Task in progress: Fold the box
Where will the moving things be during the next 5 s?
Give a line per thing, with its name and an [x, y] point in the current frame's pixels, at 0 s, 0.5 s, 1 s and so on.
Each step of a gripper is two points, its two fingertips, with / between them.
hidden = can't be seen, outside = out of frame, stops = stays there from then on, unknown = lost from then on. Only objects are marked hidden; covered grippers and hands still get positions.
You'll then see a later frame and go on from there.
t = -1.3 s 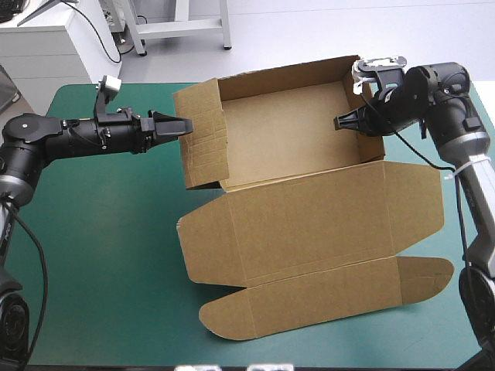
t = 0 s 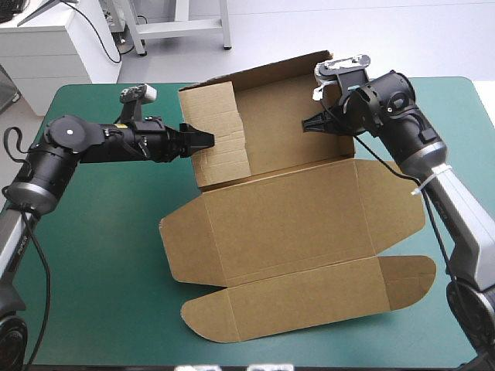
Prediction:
brown cardboard box: [289, 201] [285, 200] [286, 200] [279, 214] [264, 242] [261, 247] [263, 248] [265, 250] [277, 241] [306, 221] [335, 201]
left gripper: [213, 137]/[213, 144] [215, 134]/[216, 141] [209, 132]/[200, 144] [202, 145]/[189, 153] [193, 170]/[185, 172] [193, 176]/[185, 177] [194, 160]/[186, 161] [183, 168]/[161, 177] [161, 206]/[129, 229] [150, 236]/[133, 268] [138, 266]/[137, 306]
right gripper: [333, 129]/[343, 130] [332, 129]/[341, 130] [332, 129]/[341, 130] [330, 142]/[339, 143] [315, 171]/[323, 170] [314, 177]/[321, 176] [302, 164]/[324, 162] [295, 157]/[322, 153] [314, 156]/[331, 151] [350, 143]/[365, 140] [387, 131]/[398, 129]

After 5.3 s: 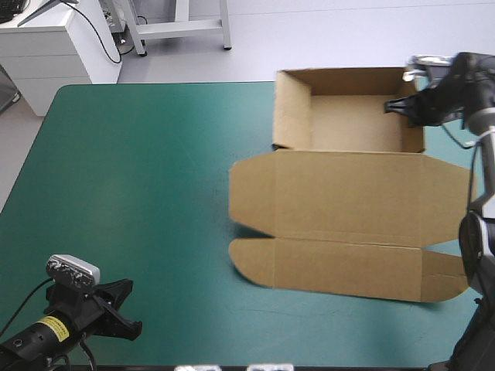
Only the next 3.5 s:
brown cardboard box: [352, 189] [388, 193] [401, 204] stops
left gripper: [131, 283]/[140, 328] [132, 280]/[140, 327] [132, 278]/[141, 325] [132, 279]/[141, 326] [126, 287]/[135, 340] [106, 298]/[117, 369] stops
right gripper: [408, 124]/[418, 123] [457, 132]/[471, 131] [473, 143]/[491, 140] [467, 116]/[485, 124] [397, 189]/[428, 200] [409, 253]/[391, 319] [411, 271]/[391, 340] [409, 275]/[390, 342]

